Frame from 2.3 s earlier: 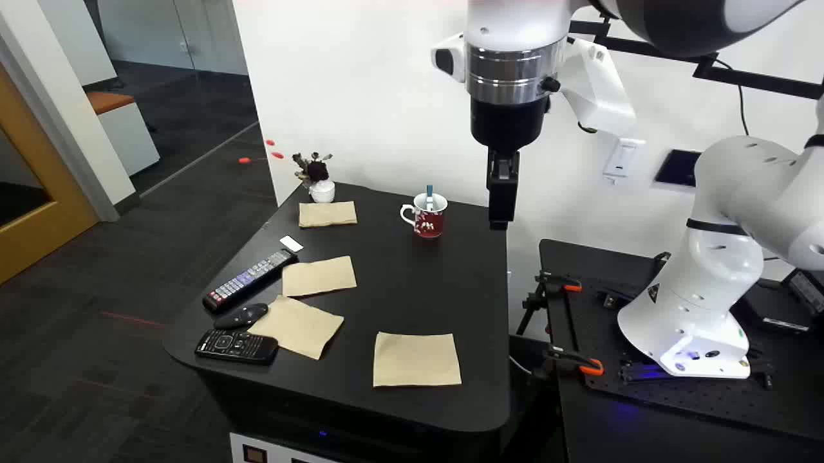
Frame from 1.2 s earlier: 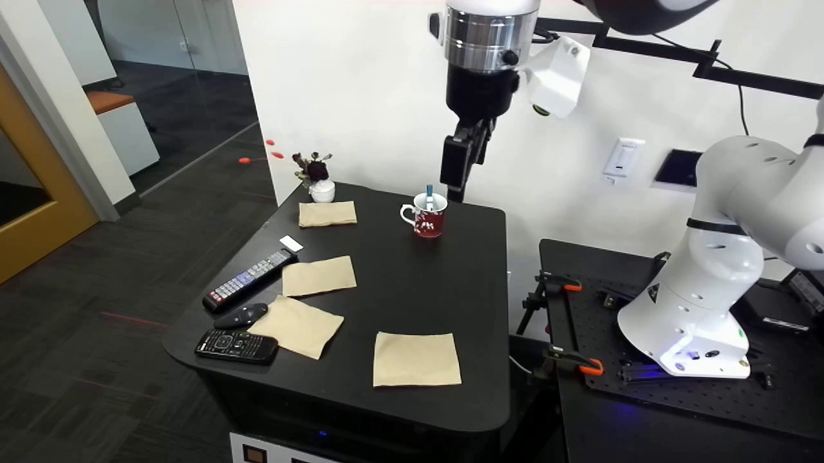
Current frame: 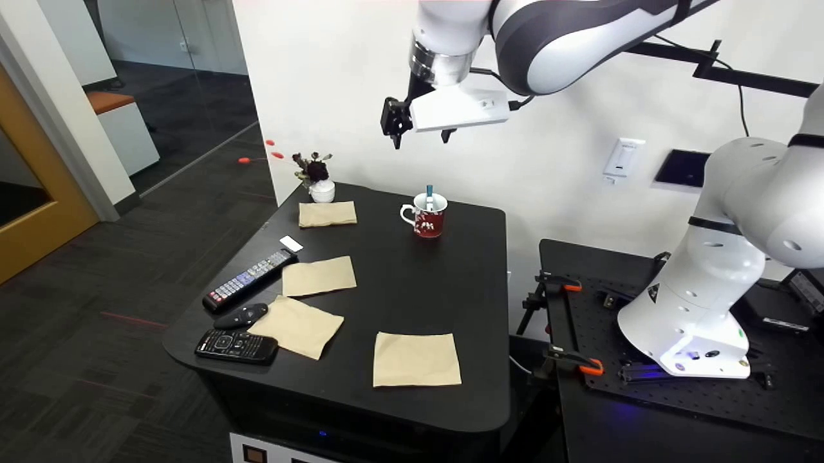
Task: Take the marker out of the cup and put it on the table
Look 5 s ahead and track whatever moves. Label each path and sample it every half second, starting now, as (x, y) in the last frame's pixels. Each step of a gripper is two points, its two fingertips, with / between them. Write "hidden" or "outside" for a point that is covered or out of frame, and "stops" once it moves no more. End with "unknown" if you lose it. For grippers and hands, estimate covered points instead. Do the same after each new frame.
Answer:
gripper: (441, 139)/(397, 145) (452, 151)/(411, 152) (456, 159)/(418, 157) (456, 163)/(421, 160) (455, 164)/(420, 161) (457, 167)/(422, 164) (460, 174)/(427, 171) (455, 180)/(422, 179) (449, 189)/(420, 189) (444, 191)/(425, 191) (446, 195)/(429, 195)

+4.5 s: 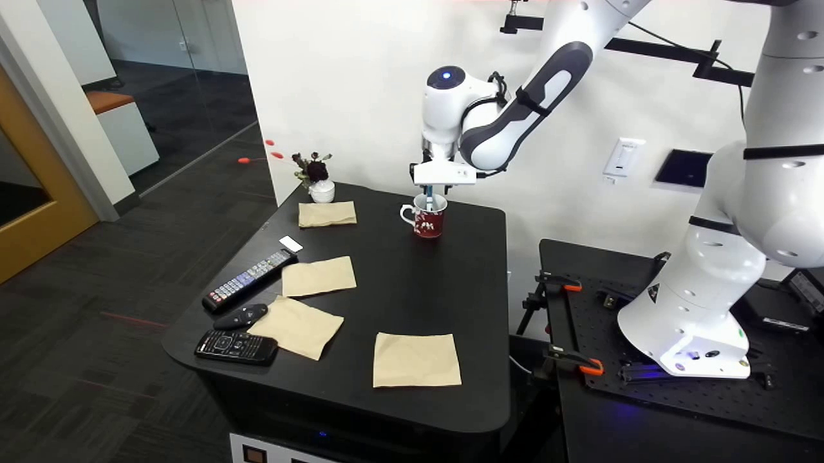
green and white marker: (429, 208) (429, 208) (429, 208) (429, 208) (429, 208) (429, 208) (429, 208) (429, 201) (428, 186) (423, 190) (421, 215)
gripper: (444, 191)/(425, 191) (446, 195)/(430, 195) (445, 196)/(431, 197) (442, 197)/(428, 197) (439, 198)/(426, 198) (436, 200)/(423, 200) (432, 200)/(426, 200) (430, 193)/(423, 193) (433, 175)/(427, 174) (427, 170)/(420, 169) (416, 205)/(409, 206)

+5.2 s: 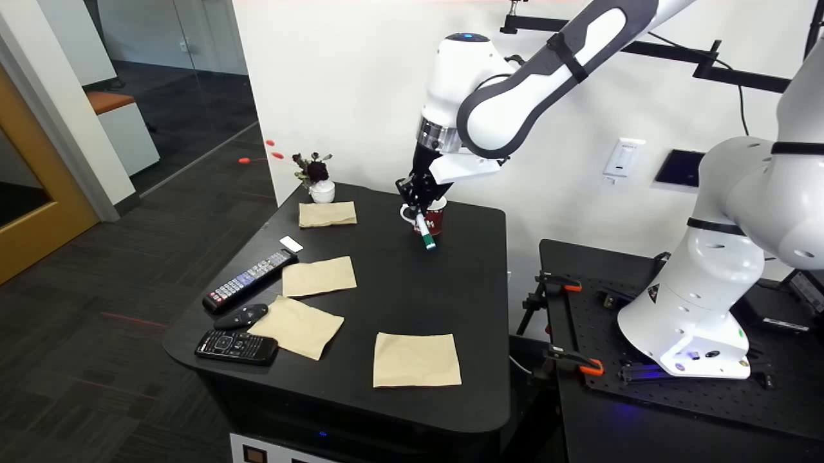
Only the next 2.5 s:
green and white marker: (422, 225) (431, 232) (430, 246) (427, 257) (418, 265) (418, 265)
gripper: (419, 213)/(412, 215) (427, 221)/(421, 224) (427, 241)/(422, 245) (421, 249)/(417, 254) (419, 250)/(411, 260) (420, 243)/(404, 265)

